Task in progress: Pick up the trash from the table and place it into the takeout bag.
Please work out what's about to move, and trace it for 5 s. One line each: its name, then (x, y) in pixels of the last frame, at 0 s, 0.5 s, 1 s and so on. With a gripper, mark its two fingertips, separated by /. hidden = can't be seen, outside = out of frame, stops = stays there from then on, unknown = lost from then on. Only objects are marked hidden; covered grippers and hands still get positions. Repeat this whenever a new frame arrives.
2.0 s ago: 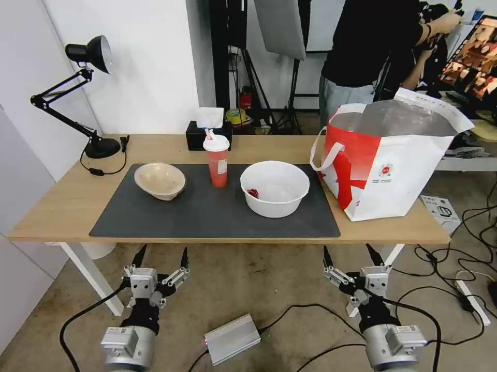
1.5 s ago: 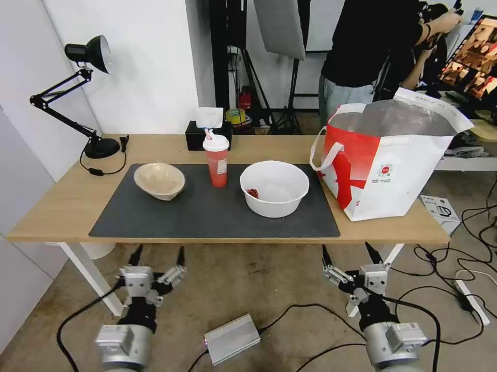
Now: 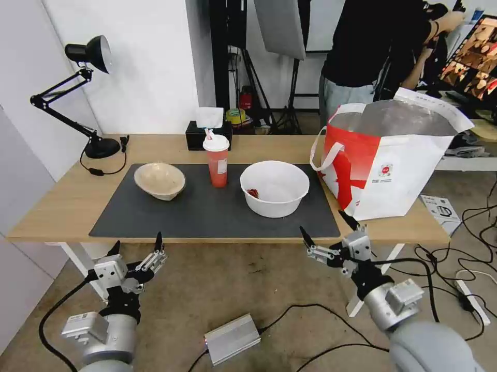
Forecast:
robot's left gripper: (118, 245)/(161, 234) (119, 245)/(161, 235) (122, 245)/(164, 235) (123, 246)/(165, 236) (122, 246)/(164, 236) (123, 248)/(165, 237) (126, 249)/(167, 238) (128, 249)/(169, 238) (127, 249)/(168, 238) (128, 250)/(169, 238) (134, 250)/(174, 239)
robot's right gripper: (340, 210)/(302, 227) (337, 193)/(301, 213) (325, 177)/(293, 202) (307, 166)/(281, 193) (290, 163)/(270, 193) (277, 169)/(264, 201) (274, 172)/(266, 204) (273, 174)/(267, 205) (269, 178)/(266, 209) (269, 182)/(267, 213) (269, 186)/(268, 215)

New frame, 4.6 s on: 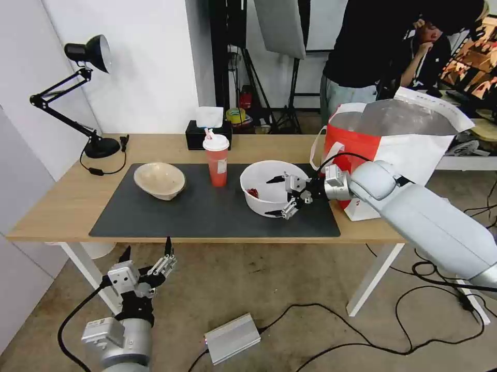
white plastic bowl: (275, 188) (275, 188) (275, 188) (275, 188) (273, 187) (273, 186) (274, 182) (272, 181) (274, 177) (280, 171) (278, 157)
robot's right gripper: (269, 183)/(267, 214) (268, 185)/(268, 214) (268, 185)/(268, 214) (267, 187)/(266, 215) (265, 191)/(264, 218) (265, 197)/(264, 217) (262, 201)/(262, 207) (260, 201)/(260, 201) (264, 202)/(264, 202) (268, 190)/(268, 190) (267, 175)/(267, 175)

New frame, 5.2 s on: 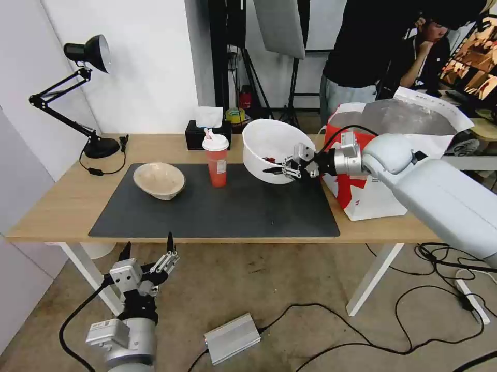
white plastic bowl: (277, 151) (277, 129) (281, 112) (286, 97) (303, 93) (325, 91) (342, 89) (350, 76) (356, 73) (363, 86) (369, 99)
robot's left gripper: (129, 245)/(171, 234) (131, 245)/(173, 234) (130, 245)/(172, 233) (131, 243)/(173, 232) (132, 243)/(174, 232) (136, 242)/(177, 232) (138, 245)/(179, 235) (143, 246)/(184, 236) stops
robot's right gripper: (265, 169)/(265, 170) (265, 147)/(265, 147) (269, 130)/(269, 130) (277, 116)/(277, 116) (295, 110)/(295, 111) (315, 108)/(315, 108) (331, 107)/(331, 107) (338, 91)/(338, 92) (343, 88)/(343, 88) (352, 98)/(352, 99) (358, 117)/(357, 117)

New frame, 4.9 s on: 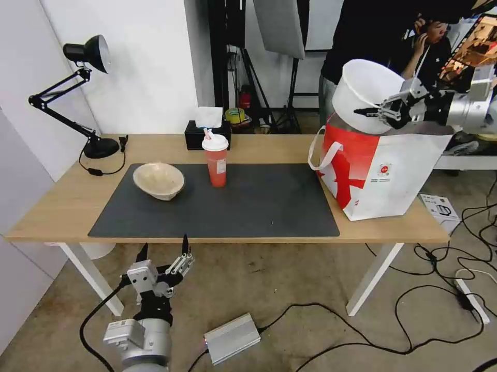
white plastic bowl: (370, 96) (367, 110) (365, 125) (364, 129) (364, 125) (364, 136) hidden hidden hidden hidden hidden
robot's right gripper: (357, 112)/(357, 112) (357, 126)/(357, 126) (350, 139)/(350, 139) (350, 141)/(350, 141) (352, 134)/(350, 136) (354, 121)/(345, 138) (358, 111)/(344, 137) (357, 107)/(343, 134) (357, 87)/(337, 114) (349, 79)/(319, 102) (348, 108)/(310, 121)

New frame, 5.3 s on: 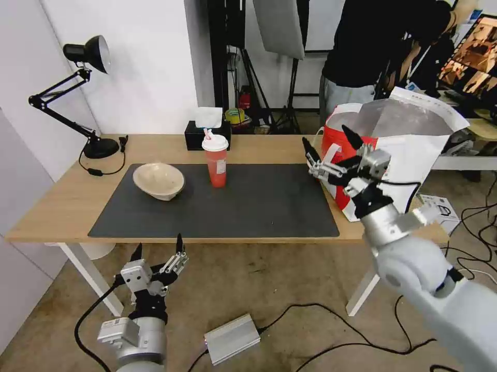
robot's left gripper: (140, 247)/(181, 236) (140, 247)/(180, 235) (138, 246)/(179, 235) (138, 246)/(179, 235) (138, 246)/(178, 235) (140, 247)/(180, 236) (138, 247)/(179, 235) (136, 246)/(177, 235) (135, 247)/(176, 235) (134, 248)/(174, 236) (128, 248)/(169, 235)
robot's right gripper: (343, 129)/(304, 141) (330, 172)/(292, 181) (331, 197)/(292, 205) (342, 218)/(301, 222) (348, 235)/(307, 236) (346, 241)/(305, 242) (344, 237)/(303, 239) (317, 211)/(278, 223) (293, 197)/(258, 215) (265, 184)/(233, 201) (244, 167)/(213, 183)

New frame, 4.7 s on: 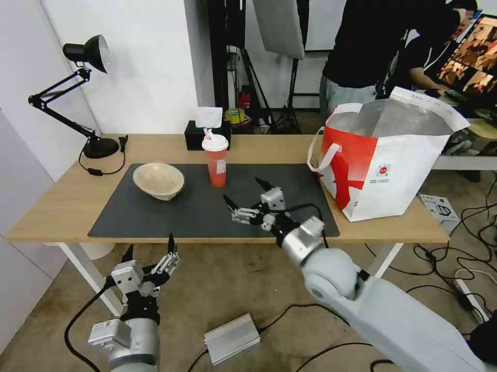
robot's right gripper: (256, 179)/(224, 195) (241, 164)/(210, 179) (240, 163)/(209, 174) (238, 158)/(208, 166) (231, 155)/(202, 161) (230, 155)/(202, 160) (231, 154)/(204, 159) (226, 152)/(199, 158) (222, 157)/(203, 161) (213, 161)/(207, 162) (214, 147)/(212, 147)

